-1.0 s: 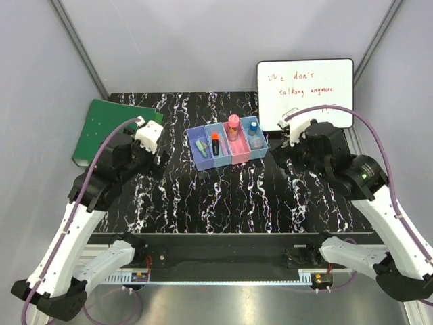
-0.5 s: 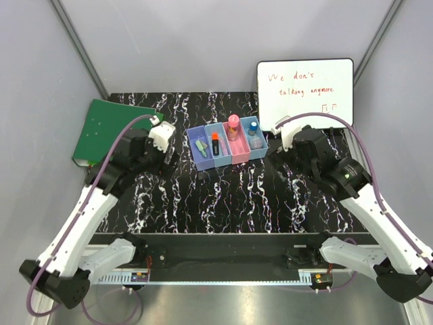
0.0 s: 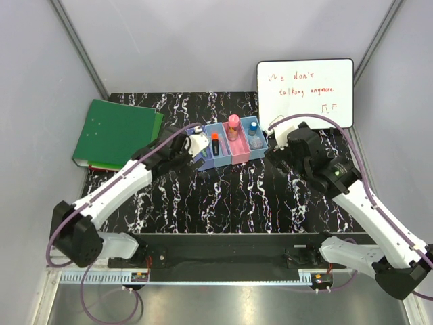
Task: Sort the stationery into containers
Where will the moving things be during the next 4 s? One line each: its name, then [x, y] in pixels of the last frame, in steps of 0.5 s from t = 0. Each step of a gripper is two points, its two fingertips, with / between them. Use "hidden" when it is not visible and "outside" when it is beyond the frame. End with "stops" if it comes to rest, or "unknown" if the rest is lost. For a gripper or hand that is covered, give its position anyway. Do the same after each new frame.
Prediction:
four-compartment pastel organizer: [227, 143] [227, 143] [226, 140] [226, 140] [226, 141] [226, 146] [223, 150] [220, 152] [219, 153]
pink-capped bottle: [233, 127] [233, 127] [235, 126] [236, 126] [237, 127] [235, 132] [232, 137] [230, 139] [229, 139]
small blue bottle: [252, 129] [252, 129] [251, 126] [251, 126] [254, 129] [252, 133] [249, 137] [248, 140] [248, 140]
clear paper clip tub: [256, 143] [256, 143] [254, 140] [254, 141] [255, 144] [253, 149] [250, 154] [249, 157] [247, 157]
orange and black highlighter: [215, 144] [215, 144] [213, 141] [214, 141] [214, 142] [213, 145] [210, 150] [208, 152] [207, 152]
light green highlighter: [201, 148] hidden hidden hidden hidden hidden hidden hidden [190, 156]
robot's left gripper: [173, 150]/[188, 169] [193, 149]/[202, 169] [200, 165]/[201, 165] [200, 164]/[200, 165] [198, 165]/[198, 165] [196, 166]/[196, 168] [192, 174]/[192, 175] [189, 173]/[189, 176] [185, 158]/[187, 179]

